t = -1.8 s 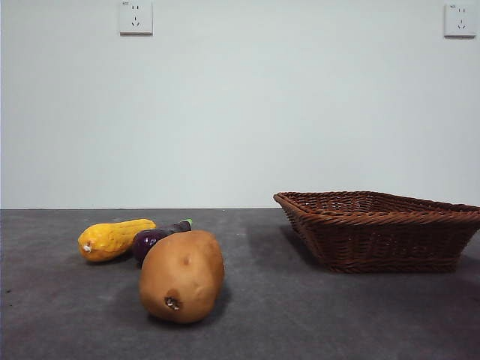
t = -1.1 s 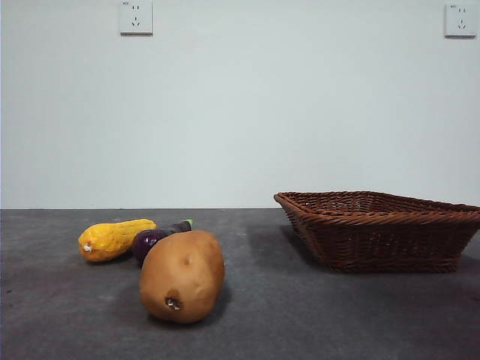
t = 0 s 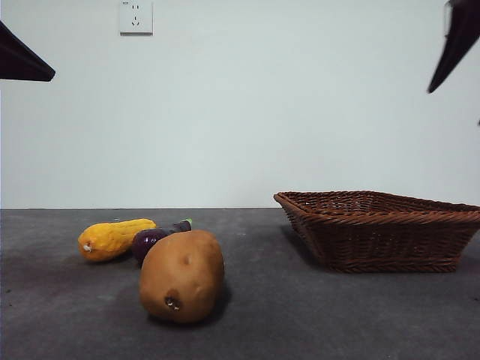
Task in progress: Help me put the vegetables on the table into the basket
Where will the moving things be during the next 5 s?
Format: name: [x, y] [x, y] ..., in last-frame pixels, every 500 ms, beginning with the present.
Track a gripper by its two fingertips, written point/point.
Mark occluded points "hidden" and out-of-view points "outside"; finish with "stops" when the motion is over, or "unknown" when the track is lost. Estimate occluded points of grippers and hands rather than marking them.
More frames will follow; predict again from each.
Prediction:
yellow squash: [115, 239] [115, 239] [115, 239] [115, 239] [115, 239] [116, 221] [173, 112] [235, 48] [267, 86] [324, 116] [359, 120]
brown wicker basket: [379, 230] [379, 230] [379, 230] [385, 210] [394, 140] [398, 94] [384, 93] [353, 89] [350, 92] [390, 108] [418, 113]
left gripper: [54, 76]/[0, 7] [58, 107]/[0, 24] [61, 137]/[0, 34] [62, 165]/[70, 102] [69, 219]/[131, 205] [86, 223]/[133, 223] [148, 117]/[191, 111] [211, 59]/[258, 43] [217, 72]/[275, 31] [177, 76]/[255, 26] [145, 141]/[235, 111]
right gripper: [429, 92]/[478, 124] [407, 159]/[460, 178] [397, 216]/[438, 223] [421, 198]/[429, 199] [443, 121]/[450, 121] [459, 69]/[466, 69] [436, 67]/[444, 67] [393, 59]/[402, 59] [391, 59]/[400, 59] [441, 81]/[450, 81] [474, 92]/[478, 92]

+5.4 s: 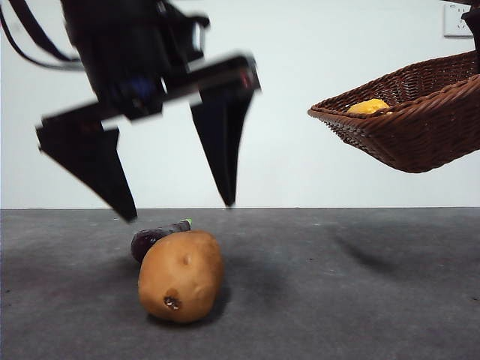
yellow squash: [369, 115] [369, 115] [358, 112] [318, 100] hidden [321, 111] [356, 119] [357, 119] [347, 115] hidden hidden
brown potato: [181, 276] [198, 216] [242, 106] [325, 10] [340, 53] [389, 90] [428, 95] [430, 94] [417, 92] [366, 79] [340, 72]
purple eggplant: [160, 242] [160, 242] [160, 242] [160, 242] [160, 242] [160, 242] [160, 242] [160, 227] [160, 202] [272, 4] hidden
brown wicker basket: [426, 111] [426, 111] [416, 108] [368, 92] [343, 85] [389, 105] [417, 113] [418, 113] [410, 110] [371, 92] [349, 85]
left gripper: [133, 221]/[229, 207] [163, 215]/[252, 210] [210, 121]/[281, 117] [306, 35]/[356, 6] [287, 46]/[354, 18] [205, 84]/[272, 83] [131, 218]/[198, 220] [126, 236]/[182, 239] [135, 205]/[170, 210] [265, 26]/[294, 0] [257, 20]/[297, 0]
right gripper: [478, 92]/[478, 92] [478, 92]/[478, 92] [470, 87]/[472, 87] [422, 63]/[430, 63] [398, 49]/[407, 49] [440, 79]/[448, 79] [475, 86]/[478, 86] [476, 85]/[478, 85] [466, 83]/[471, 83] [418, 64]/[427, 64] [394, 55]/[403, 55]

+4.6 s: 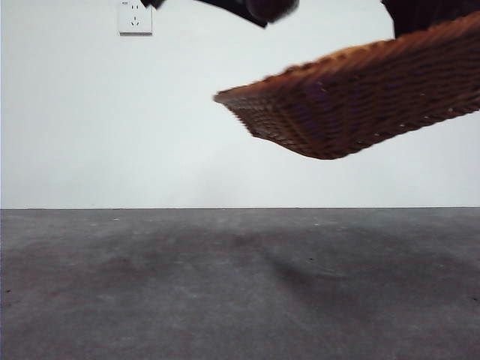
yellow squash: hidden hidden hidden [310, 180] [315, 215] stops
brown potato: [359, 75] [337, 71] [338, 99] [361, 176] [360, 221] [359, 225] stops
purple eggplant: [272, 4] hidden hidden hidden [361, 208] hidden hidden hidden hidden hidden hidden
brown wicker basket: [363, 87] [346, 85] [351, 112] [376, 184] [377, 225] [376, 230] stops
left gripper: [265, 26]/[294, 0] [255, 19]/[298, 0] [249, 15]/[300, 0] outside outside outside outside outside outside outside outside
right gripper: [409, 58]/[419, 58] [391, 54]/[400, 54] [391, 83]/[400, 83] [410, 166]/[418, 168] [406, 217]/[422, 219] [416, 146]/[451, 151] [433, 45]/[478, 52] outside outside [462, 34]/[478, 43] [446, 19]/[478, 30]

